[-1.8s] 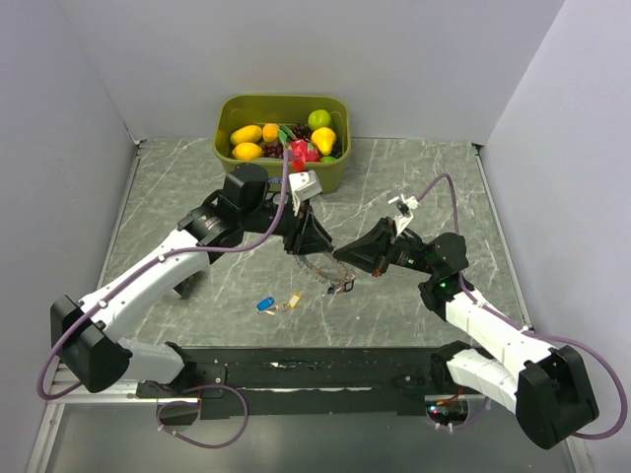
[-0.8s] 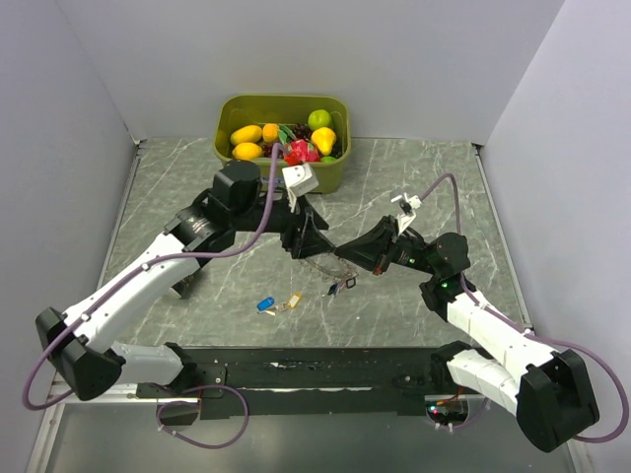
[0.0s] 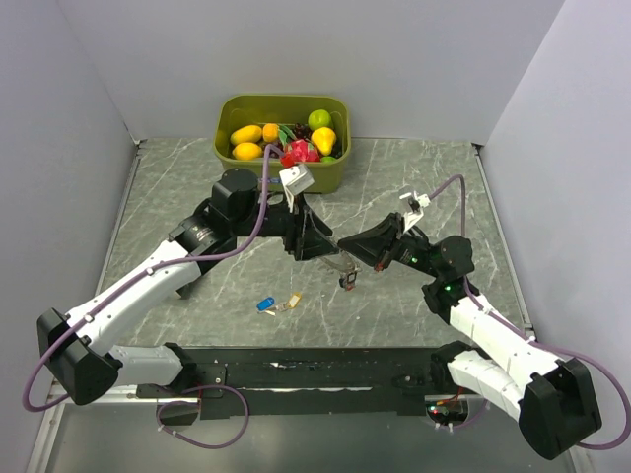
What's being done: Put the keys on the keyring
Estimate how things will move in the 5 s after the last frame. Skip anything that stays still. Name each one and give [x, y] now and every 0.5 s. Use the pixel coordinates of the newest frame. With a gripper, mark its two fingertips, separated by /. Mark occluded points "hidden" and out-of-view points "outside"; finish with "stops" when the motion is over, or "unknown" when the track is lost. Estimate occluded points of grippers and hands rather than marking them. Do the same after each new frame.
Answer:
robot's left gripper: [332, 233]/[339, 249] [324, 226]/[332, 246] [324, 233]/[331, 244] [323, 235]/[328, 242] [331, 238]/[331, 238] [328, 237]/[328, 237] [322, 228]/[327, 237] [319, 225]/[328, 238] [321, 232]/[326, 241] [326, 239]/[328, 244] [327, 240]/[327, 240]

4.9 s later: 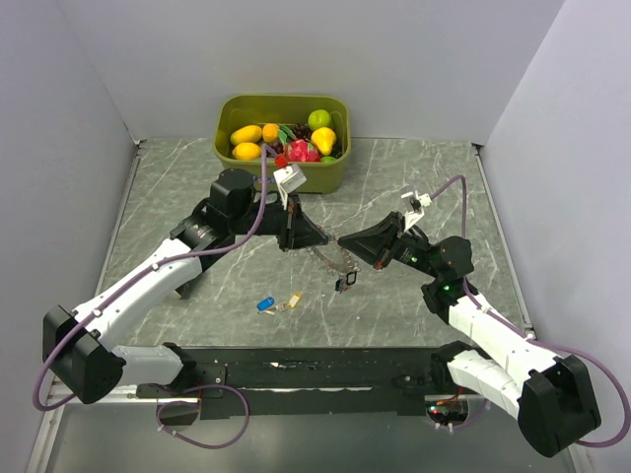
large metal keyring with tagged keys: [333, 252] [335, 252] [332, 251] [314, 252] [305, 252] [307, 251] [305, 260] [263, 228] [229, 219] [224, 224] [220, 221]
robot's left gripper: [327, 240]/[327, 240] [328, 240]/[328, 240] [326, 238]/[326, 238] [315, 237]/[315, 237] [303, 238]/[303, 238] [305, 242]/[305, 242] [303, 247]/[303, 247] [258, 213]/[258, 213] [218, 201]/[218, 201] stops
robot's right gripper: [338, 239]/[338, 239] [338, 239]/[338, 239] [339, 237]/[339, 237] [337, 246]/[341, 229] [336, 250]/[342, 226] [333, 255]/[340, 233] [334, 272]/[343, 253] [319, 287]/[330, 268] [283, 290]/[293, 274] [278, 300]/[285, 291] [281, 303]/[286, 298]

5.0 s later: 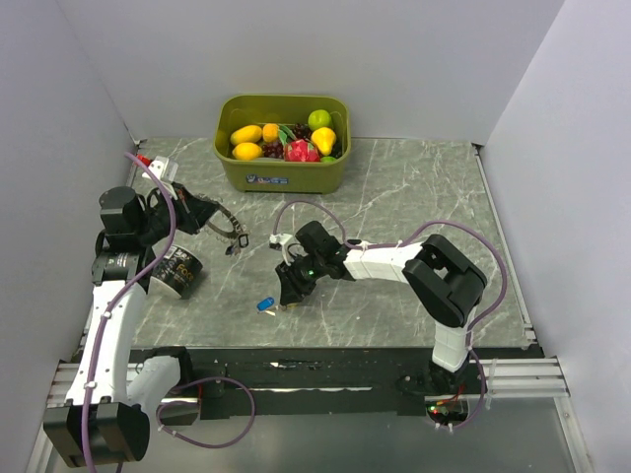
large metal keyring with tagged keys: [220, 221] [225, 219] [223, 220] [224, 221] [227, 221] [227, 220] [227, 223] [237, 228] [246, 233] [270, 245] [301, 271]
key with yellow tag: [289, 305] [288, 305] [287, 305] [285, 306] [283, 307] [284, 307] [293, 298] [300, 288] [307, 278] [312, 278] [315, 280]
robot's left gripper: [218, 204]/[218, 204] [219, 205]/[219, 205] [221, 206]/[221, 206] [221, 206]/[221, 206] [222, 207]/[222, 207] [222, 206]/[222, 206] [225, 208]/[225, 208] [227, 208]/[227, 208] [243, 218]/[243, 218] [270, 235]/[270, 235] [298, 257]/[298, 257]
robot's right gripper: [281, 303]/[286, 297] [283, 304]/[288, 298] [282, 305]/[286, 300] [279, 309]/[284, 303] [279, 305]/[279, 305] [284, 307]/[284, 307] [294, 291]/[294, 291] [306, 278]/[306, 278] [311, 271]/[311, 271] stops

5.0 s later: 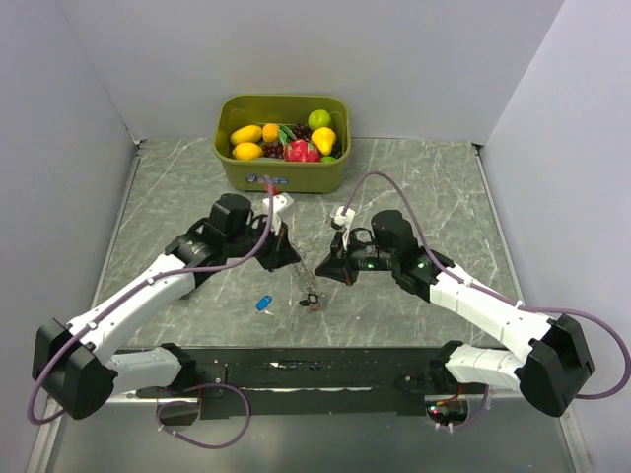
robot's left gripper: [299, 258]/[299, 258] [306, 265]/[306, 265] [308, 266]/[308, 266] stops
robot's right gripper: [315, 271]/[315, 271] [316, 266]/[316, 266] [316, 265]/[316, 265] [316, 263]/[316, 263] [316, 263]/[316, 263] [315, 264]/[315, 264] [316, 263]/[316, 263] [316, 264]/[316, 264] [315, 263]/[315, 263] [319, 270]/[331, 243] [323, 271]/[328, 241]

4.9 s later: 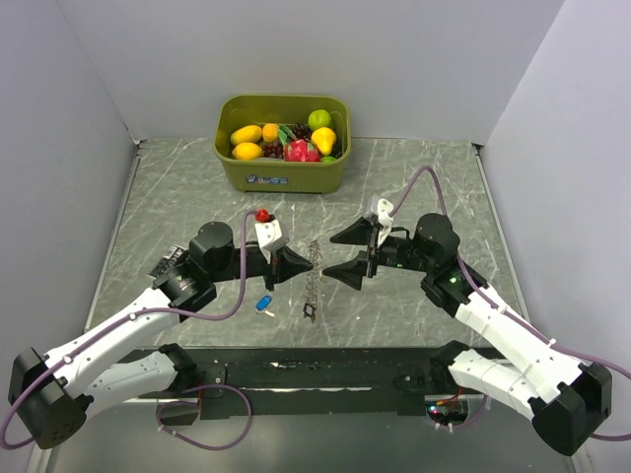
large metal keyring with tagged keys: [314, 275] [314, 281] [316, 284] [317, 284] [317, 283] [319, 285] stops
key with yellow tag: [320, 275] [320, 284] [321, 287] [321, 285] [323, 282] [325, 281] stops
robot's left gripper: [312, 266]/[312, 266] [315, 272]/[315, 272] [315, 275]/[315, 275] [315, 276]/[315, 276] [314, 275]/[314, 275] [310, 258]/[314, 279] [317, 262]/[320, 280] [323, 265]/[325, 274] [323, 267]/[324, 275] [321, 271]/[323, 280] [323, 275]/[323, 275]
robot's right gripper: [323, 269]/[330, 239] [321, 281]/[320, 259] [319, 277]/[318, 262] [317, 273]/[317, 272] [317, 271]/[317, 271] [321, 270]/[321, 270] stops

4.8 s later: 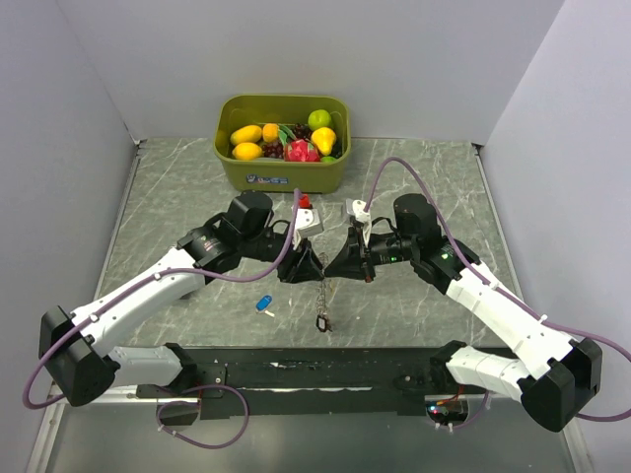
large metal keyring with tagged keys: [323, 287] [321, 282] [319, 280] [317, 279] [317, 277] [315, 277] [312, 276] [312, 277] [314, 278] stops
key with yellow tag: [329, 284] [328, 282] [325, 278] [322, 275] [322, 274] [322, 275] [319, 276] [317, 276] [319, 277] [322, 279] [323, 280]
robot's left gripper: [322, 268]/[324, 277] [323, 275]/[323, 275] [319, 273]/[319, 273] [316, 269]/[316, 269] [315, 269]/[315, 269] [314, 268]/[314, 268] [313, 268]/[313, 268] [313, 268]/[313, 268] [315, 269]/[315, 269] stops
robot's right gripper: [324, 273]/[324, 273] [324, 270]/[324, 270] [324, 268]/[328, 246] [324, 266]/[328, 249] [322, 265]/[322, 264] [322, 265]/[322, 265] [318, 268]/[318, 268] [317, 272]/[318, 263] [328, 280]/[328, 254] [320, 273]/[319, 258] [317, 271]/[316, 263]

